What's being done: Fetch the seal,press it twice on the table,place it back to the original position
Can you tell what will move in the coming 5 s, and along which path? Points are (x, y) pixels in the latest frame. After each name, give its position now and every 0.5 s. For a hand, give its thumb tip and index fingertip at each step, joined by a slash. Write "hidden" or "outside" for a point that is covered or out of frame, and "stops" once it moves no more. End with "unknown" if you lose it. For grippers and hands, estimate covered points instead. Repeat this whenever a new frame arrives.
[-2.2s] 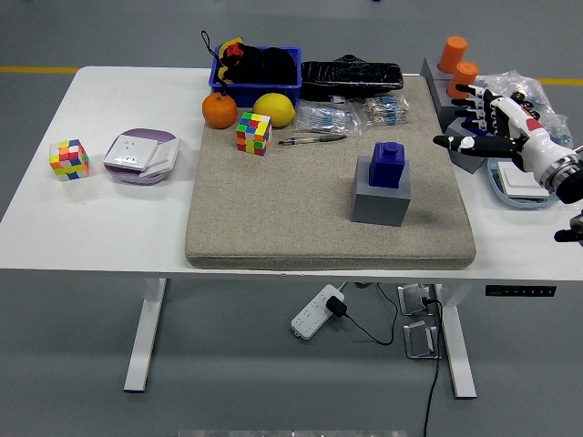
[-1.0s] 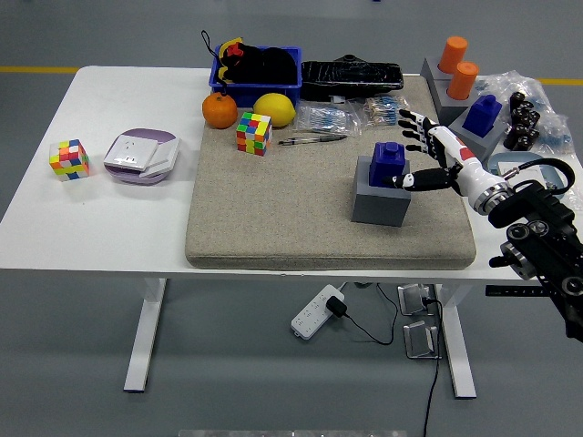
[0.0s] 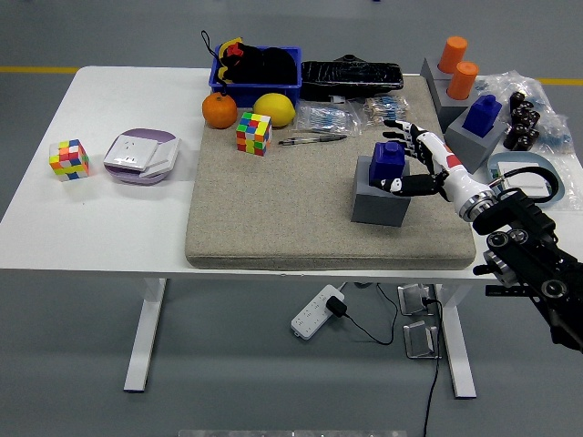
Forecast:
dark blue square seal: (387, 165) (387, 165) (388, 165) (388, 164) (396, 152) (411, 136) (452, 152) (452, 182) (439, 202) (434, 210) (437, 190)
five-fingered robot hand: (373, 183)/(385, 123) (372, 181)/(379, 130) (379, 179)/(378, 137) (381, 176)/(378, 136) (390, 163)/(387, 123) (405, 147)/(401, 105) (445, 163)/(444, 121) (446, 192)/(446, 153) (433, 210)/(433, 173) (428, 216)/(427, 181) (430, 198)/(430, 161)

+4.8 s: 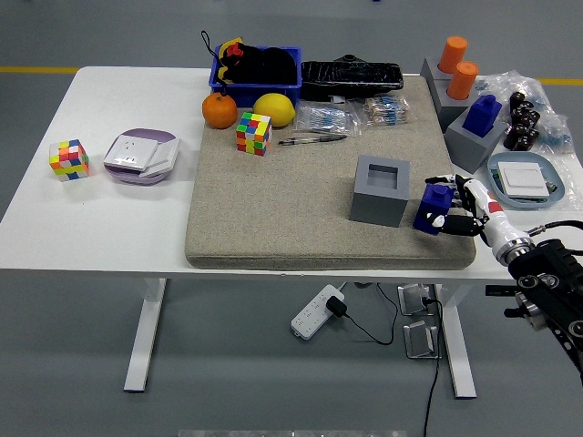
dark blue square seal: (434, 209) (441, 162) (410, 153) (394, 153) (387, 160) (385, 163) stops
five-fingered robot hand: (427, 216)/(426, 180) (435, 172)/(435, 132) (405, 164)/(402, 122) (389, 164)/(384, 123) (382, 170)/(376, 130) (380, 171)/(374, 133) (381, 171)/(375, 133) (381, 172)/(375, 134) (380, 174)/(373, 137) (378, 175)/(371, 138) (374, 177)/(371, 135)

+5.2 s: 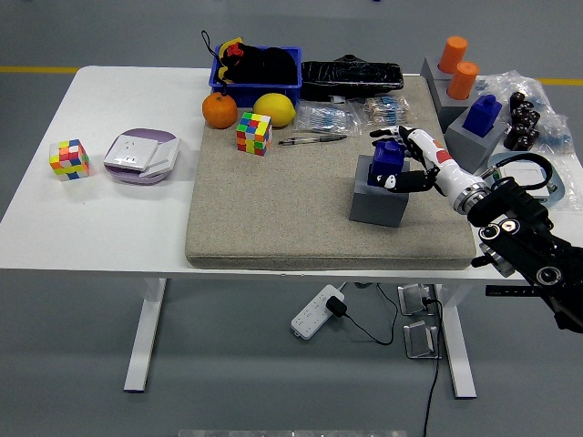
five-fingered robot hand: (371, 178)/(371, 134) (368, 180)/(369, 136) (366, 181)/(377, 119) (373, 168)/(394, 110) (409, 155)/(438, 102) (453, 144)/(487, 95) (501, 128)/(537, 86) (535, 112)/(571, 81) (544, 111)/(571, 87) (540, 119)/(564, 100) (541, 123)/(566, 102)

